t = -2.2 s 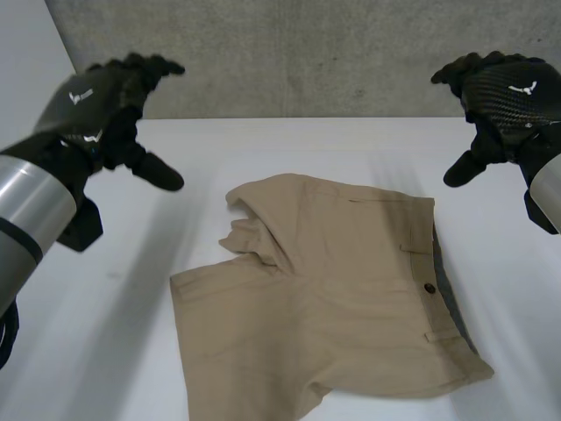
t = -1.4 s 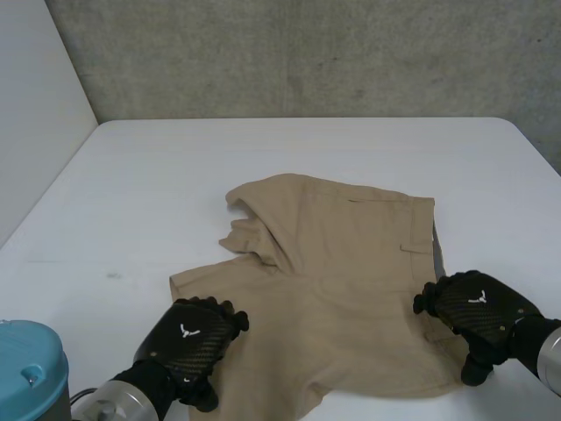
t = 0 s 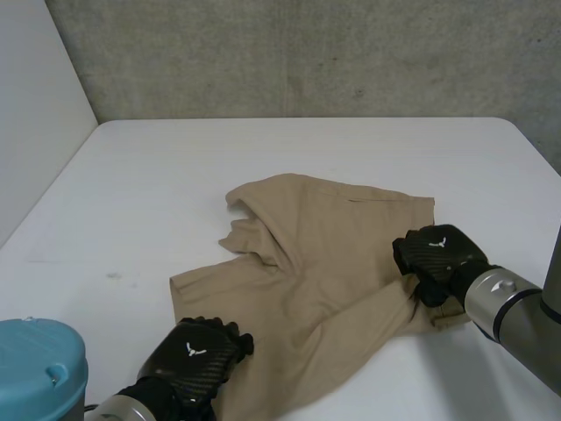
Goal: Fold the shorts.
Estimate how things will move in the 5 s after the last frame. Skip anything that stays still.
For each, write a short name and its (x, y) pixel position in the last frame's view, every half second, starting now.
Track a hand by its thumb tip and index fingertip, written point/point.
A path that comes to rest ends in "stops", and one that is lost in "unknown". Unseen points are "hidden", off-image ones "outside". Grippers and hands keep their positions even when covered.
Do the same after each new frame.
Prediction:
khaki shorts: (310, 287) (311, 286) (312, 285) (313, 284) (313, 283) (313, 283) (313, 282) (313, 281) (313, 279) stops
left robot hand: (213, 419)/(248, 352) (217, 408)/(249, 334) (221, 395)/(250, 316) (234, 399)/(261, 332) (254, 419)/(280, 385) (244, 418)/(267, 375) (234, 394)/(252, 351) (228, 372)/(247, 328) (238, 391)/(259, 344) (248, 410)/(271, 360) (235, 405)/(256, 358)
right robot hand: (424, 297)/(406, 274) (433, 293)/(416, 270) (442, 289)/(426, 266) (444, 286)/(430, 263) (439, 284)/(426, 262) (439, 287)/(425, 264) (439, 288)/(425, 265) (439, 282)/(426, 260) (439, 273)/(428, 251) (439, 264)/(430, 242) (439, 266)/(430, 245)

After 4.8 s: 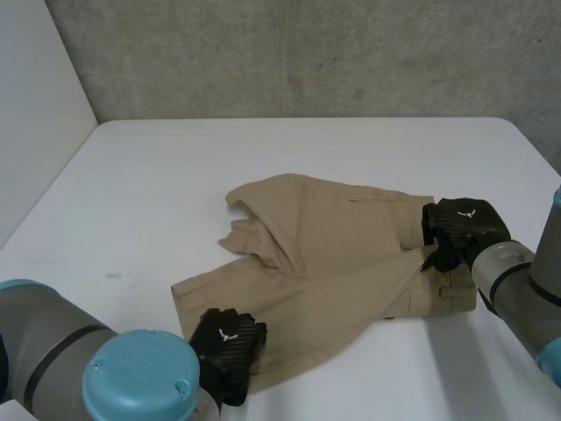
khaki shorts: (313, 276) (313, 275) (313, 275) (322, 264) (324, 264) (322, 275) (321, 223) (320, 92) (303, 168) (293, 226) (288, 273)
left robot hand: (238, 400)/(258, 356) (231, 411)/(253, 361) (237, 393)/(256, 351) (209, 332)/(227, 291) (179, 306)/(196, 276) (186, 309)/(202, 277) (188, 314)/(209, 267) outside (179, 254)/(188, 233) (186, 259)/(204, 223) (197, 266)/(231, 206)
right robot hand: (439, 266)/(430, 245) (439, 267)/(430, 245) (437, 270)/(427, 247) (447, 281)/(433, 258) (457, 307)/(434, 281) (441, 315)/(416, 289) (434, 310)/(410, 284) outside (392, 249)/(375, 229) (405, 285)/(384, 263) (426, 346)/(399, 319)

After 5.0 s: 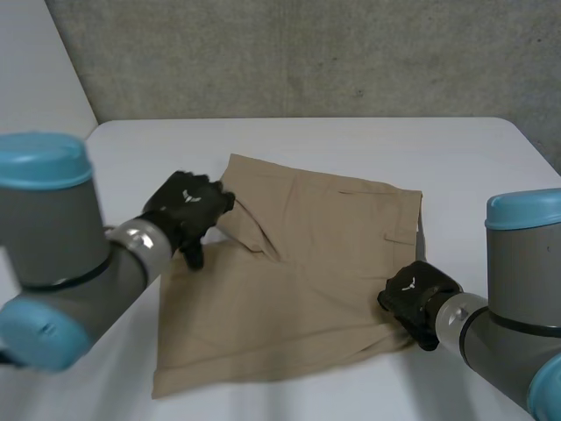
left robot hand: (197, 266)/(231, 206) (235, 242)/(251, 218) (232, 230)/(251, 202) (224, 223)/(234, 211) (216, 234)/(234, 209) (224, 223)/(240, 196) (234, 229)/(252, 198) (212, 227)/(224, 209) (190, 229)/(199, 209) (203, 226)/(218, 198) (208, 227)/(220, 204)

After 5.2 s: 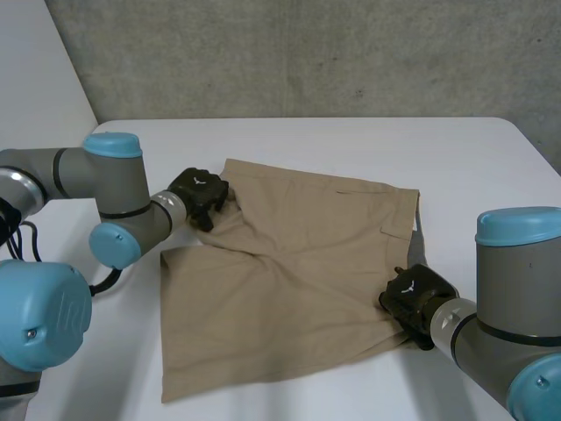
khaki shorts: (284, 273) (283, 273) (282, 273) (284, 269) (298, 252) (308, 231) (309, 210) (308, 206) (346, 216) (335, 223) (310, 228)
left robot hand: (208, 229)/(218, 209) (185, 232)/(193, 218) (166, 252)/(185, 210) (184, 345)/(209, 282) (205, 334)/(225, 289) (217, 251)/(231, 210) (231, 188)/(242, 126) (217, 230)/(232, 161) (205, 227)/(221, 154) (235, 224)/(252, 152) (275, 224)/(295, 153)
right robot hand: (425, 346)/(400, 319) (425, 343)/(401, 318) (423, 335)/(399, 308) (416, 311)/(398, 286) (417, 275)/(403, 251) (413, 227)/(401, 188) (402, 174)/(392, 109) (415, 243)/(406, 212) (466, 205)/(455, 183) (420, 203)/(405, 163) (346, 215)/(329, 151)

